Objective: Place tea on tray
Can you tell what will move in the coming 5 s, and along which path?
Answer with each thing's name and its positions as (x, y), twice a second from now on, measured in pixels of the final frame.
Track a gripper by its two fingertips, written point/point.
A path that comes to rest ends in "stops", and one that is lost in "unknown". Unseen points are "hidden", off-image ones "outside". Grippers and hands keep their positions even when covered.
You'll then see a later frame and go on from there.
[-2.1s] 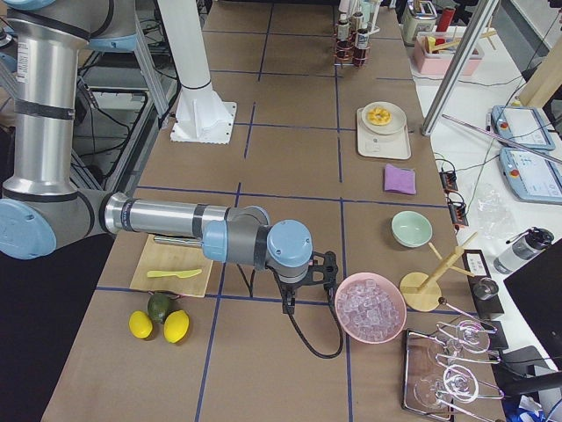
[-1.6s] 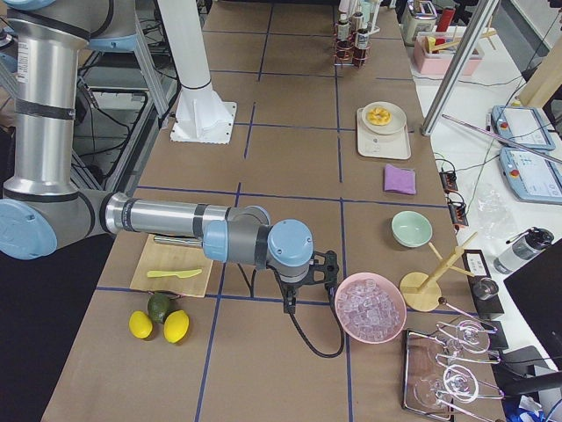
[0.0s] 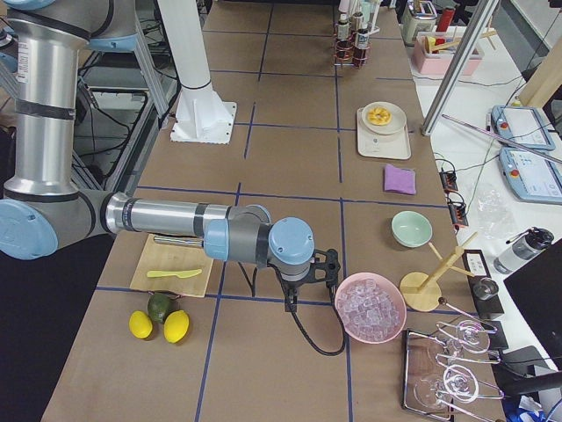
robot's left gripper: outside outside outside outside outside/(334, 7) (338, 8)/(338, 16) (339, 12)/(339, 20) (342, 16)/(342, 24) stops
robot's right gripper: (293, 269)/(292, 302) (293, 269)/(292, 302) (294, 266)/(294, 299) (296, 261)/(297, 294) (304, 259)/(305, 291) stops

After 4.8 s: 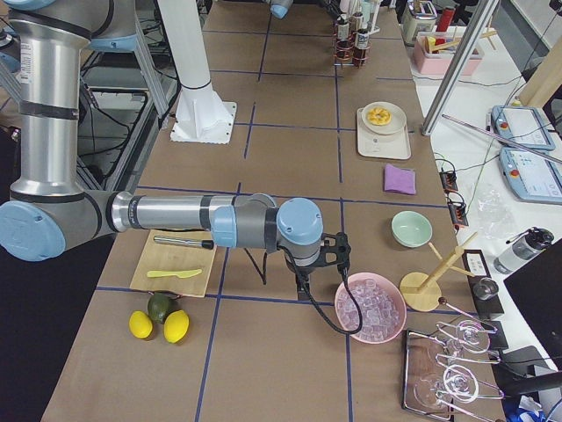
tea bottle with white cap: (342, 39) (342, 39) (342, 39) (343, 37) (344, 33) (345, 27) (343, 18) (339, 8) (334, 3) (328, 12) (321, 32)
robot's left gripper: (343, 19)/(342, 24) (343, 18)/(342, 23) (343, 19)/(343, 23) (344, 19)/(343, 22) (346, 15)/(345, 18) (347, 9)/(347, 12) (348, 2)/(347, 4) outside outside outside outside/(320, 2)

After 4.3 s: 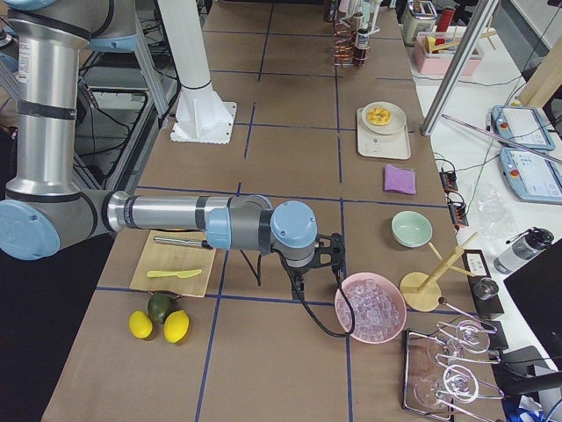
tea bottle with white cap: (331, 3) (324, 23) (317, 43) (310, 63) (313, 78) (317, 92) (319, 104) (317, 109) stops
robot's left gripper: outside outside (315, 12)/(315, 15) (312, 40)/(312, 44) (319, 61)/(319, 64) (323, 76)/(323, 80) (323, 84)/(323, 88) (321, 89)/(321, 93) (320, 88)/(320, 94) (318, 75)/(317, 85) (324, 58)/(323, 67)
robot's right gripper: (299, 258)/(299, 291) (299, 258)/(299, 291) (299, 257)/(300, 290) (300, 256)/(301, 289) (300, 255)/(301, 288) (300, 255)/(301, 288) (300, 255)/(301, 288) (301, 255)/(302, 287) (301, 255)/(302, 287) (302, 252)/(303, 285) (312, 219)/(316, 249)

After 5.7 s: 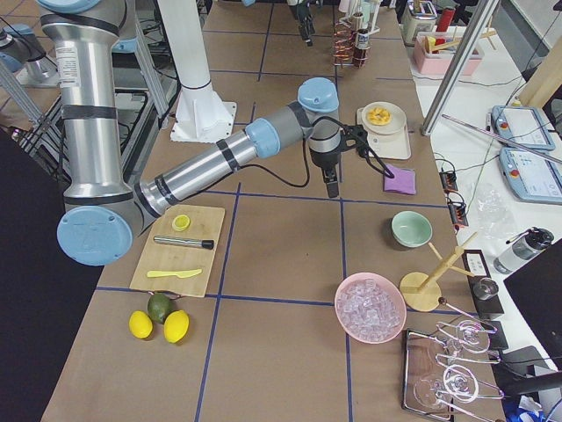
tea bottle with white cap: hidden (314, 112) (314, 112) (314, 112) (314, 112) (314, 112) (314, 112) (317, 110) (322, 107) (348, 106) (375, 115)
robot's left gripper: (312, 35)/(310, 46) (307, 20)/(304, 32) (304, 6)/(300, 18) outside/(299, 6) stops
robot's right gripper: (328, 171)/(333, 196) (335, 116)/(338, 136) (323, 81)/(323, 97) (320, 72)/(318, 87) (319, 78)/(318, 91) (318, 84)/(316, 96) (315, 89)/(314, 99) (315, 91)/(315, 98) (322, 88)/(321, 92) (346, 83)/(346, 88) (377, 91)/(377, 95)

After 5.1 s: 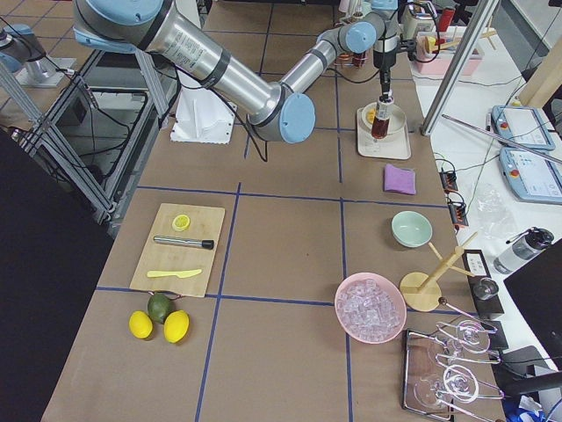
tea bottle with white cap: (382, 118) (384, 122) (386, 126) stops
robot's right gripper: (383, 94)/(384, 99) (395, 107)/(396, 112) (395, 109)/(396, 114) (391, 108)/(392, 113) (390, 108)/(392, 114) (390, 98)/(393, 111) (373, 89)/(376, 104) (341, 107)/(346, 125) (331, 136)/(338, 156) (325, 190)/(335, 215) (299, 256)/(308, 287)

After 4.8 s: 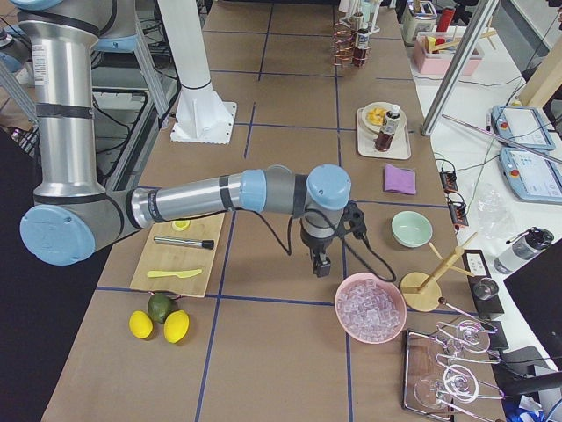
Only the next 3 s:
robot's right gripper: (307, 241)/(317, 271) (297, 266)/(305, 298) (301, 273)/(304, 306) stops

